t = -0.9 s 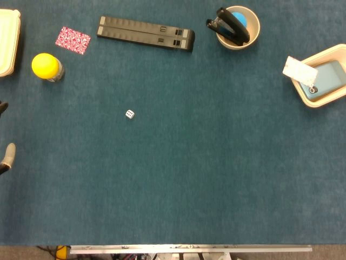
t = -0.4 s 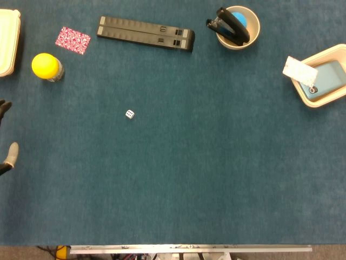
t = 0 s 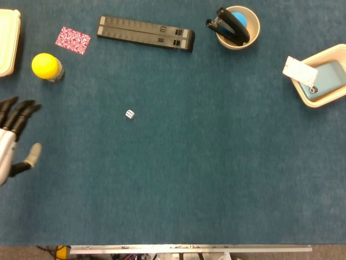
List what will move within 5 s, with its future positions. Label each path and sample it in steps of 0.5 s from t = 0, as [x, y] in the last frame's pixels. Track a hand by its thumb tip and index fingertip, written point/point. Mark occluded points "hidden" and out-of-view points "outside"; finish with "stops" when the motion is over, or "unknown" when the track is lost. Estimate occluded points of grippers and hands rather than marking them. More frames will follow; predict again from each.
small white die: [130, 114] [130, 114] [130, 114] [130, 114] [130, 114] [129, 114] [125, 112] [123, 111] [123, 111] [122, 110] [117, 109]
five-fingered robot hand: [38, 145]/[41, 106] [88, 152]/[103, 121] [103, 159]/[122, 133] [116, 158]/[128, 128] [127, 153]/[136, 123] [127, 147]/[134, 118] [123, 139]/[130, 110] [120, 137]/[128, 108] [128, 141]/[135, 113] [122, 139]/[128, 112] [112, 136]/[117, 106]

